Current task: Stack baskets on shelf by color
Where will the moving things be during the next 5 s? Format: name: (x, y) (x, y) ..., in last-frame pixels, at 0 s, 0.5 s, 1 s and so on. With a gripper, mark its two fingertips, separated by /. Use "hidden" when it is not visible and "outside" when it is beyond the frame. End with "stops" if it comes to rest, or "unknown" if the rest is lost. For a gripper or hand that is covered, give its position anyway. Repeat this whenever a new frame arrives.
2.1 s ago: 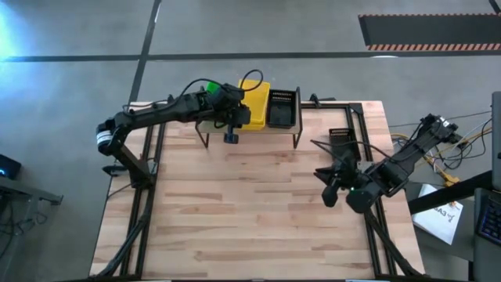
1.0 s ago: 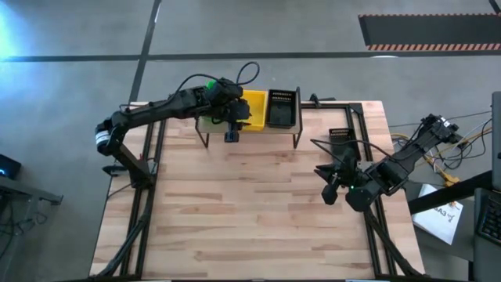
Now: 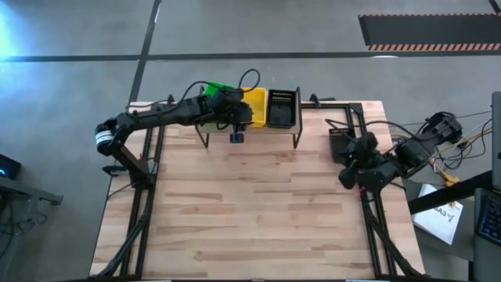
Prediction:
black basket: (344, 146) (344, 146) (344, 146) (344, 146) (342, 148) (338, 146) (317, 116) hidden hidden hidden (282, 107)
robot's left gripper: (253, 114)/(253, 122) (258, 114)/(259, 122) (260, 125)/(261, 133) (260, 124)/(261, 133) (260, 124)/(261, 133) (257, 123)/(257, 131) (251, 120)/(252, 129) (240, 127)/(240, 135) (225, 124)/(226, 132) (222, 123)/(223, 131) (205, 105)/(209, 111)
robot's right gripper: (333, 157)/(334, 155) (346, 169)/(348, 165) (338, 161)/(342, 153) (340, 163)/(343, 154) (341, 165)/(342, 159) (335, 162)/(335, 162) (314, 130)/(314, 130) (283, 119)/(283, 119) (280, 117)/(280, 117) (278, 121)/(278, 117) (274, 123)/(276, 117)

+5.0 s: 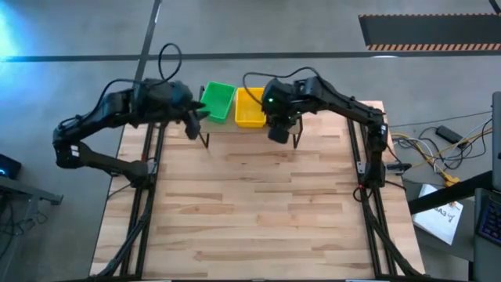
robot's left gripper: (207, 107)/(211, 113) (191, 94)/(197, 97) (198, 100)/(204, 103) (196, 100)/(201, 103) (197, 99)/(202, 104) (210, 100)/(214, 105) (212, 97)/(216, 102) (212, 99)/(215, 104) (192, 115)/(195, 120) (193, 129)/(195, 135) (194, 143)/(194, 143)
robot's right gripper: (275, 123)/(276, 117) (278, 132)/(279, 130) (291, 139)/(291, 138) (308, 135)/(309, 134) (303, 162)/(303, 162) (316, 169)/(316, 169) (319, 175)/(319, 175) (316, 177)/(316, 177) (315, 165)/(315, 165) stops

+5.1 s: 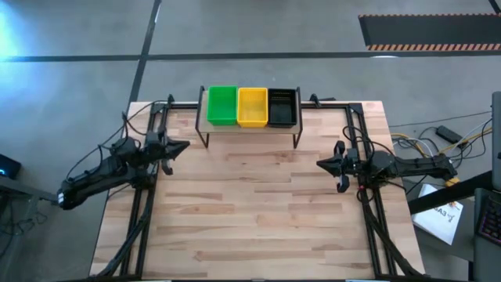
robot's left gripper: (192, 144)/(192, 144) (198, 153)/(198, 153) (200, 159)/(200, 159) (199, 172)/(199, 172) stops
robot's right gripper: (315, 165)/(315, 165) (315, 165)/(315, 165) (315, 165)/(315, 165) (315, 165)/(315, 165) (315, 165)/(315, 165) (315, 165)/(315, 165) (315, 171)/(315, 171) (317, 177)/(317, 177) stops

